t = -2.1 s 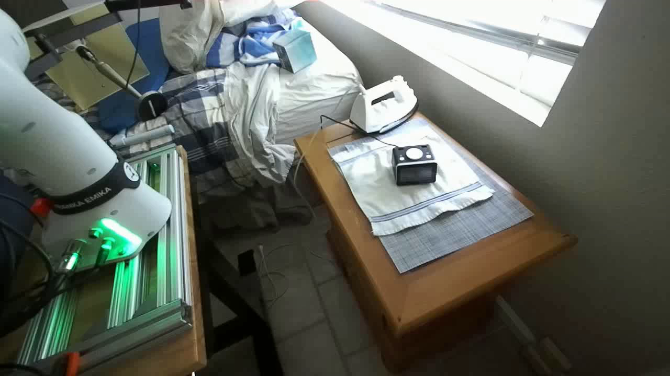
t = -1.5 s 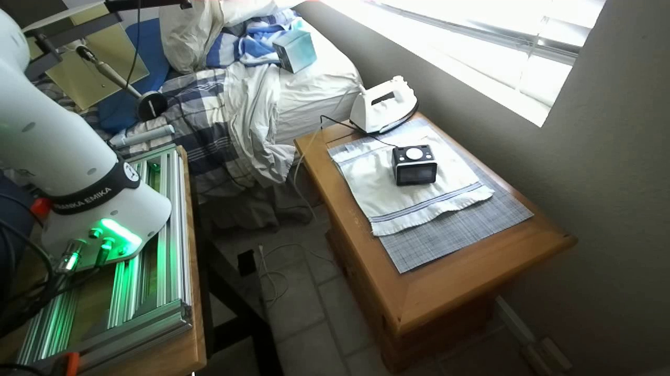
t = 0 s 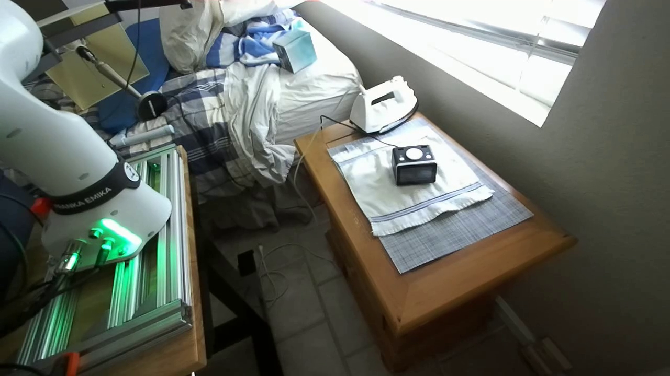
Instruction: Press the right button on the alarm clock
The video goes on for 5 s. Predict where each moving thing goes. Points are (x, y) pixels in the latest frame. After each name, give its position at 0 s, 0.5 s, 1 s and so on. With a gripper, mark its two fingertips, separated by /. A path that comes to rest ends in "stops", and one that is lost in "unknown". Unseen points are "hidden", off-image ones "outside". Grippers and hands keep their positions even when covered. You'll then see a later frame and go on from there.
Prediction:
gripper: outside (397, 33)/(413, 14) (405, 65)/(411, 62) (403, 69)/(404, 69) (403, 79)/(404, 79) (409, 113)/(410, 113) (418, 138)/(419, 138) (427, 147)/(427, 147) (430, 151)/(430, 151) stops

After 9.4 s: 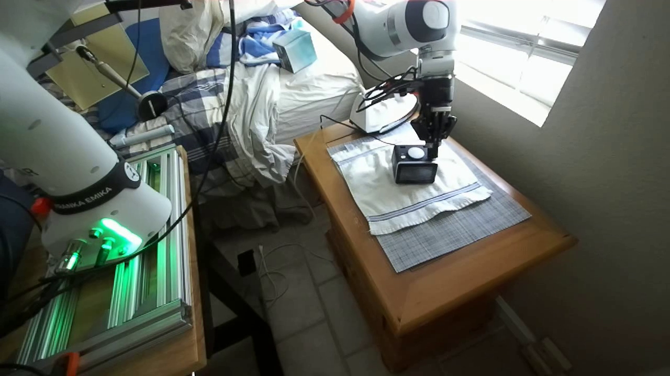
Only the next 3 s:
gripper: (433, 157)/(433, 157) (424, 156)/(424, 156) (428, 144)/(428, 144) (418, 141)/(423, 134) (371, 150)/(374, 130) (336, 142)/(327, 122) (326, 139)/(311, 123)

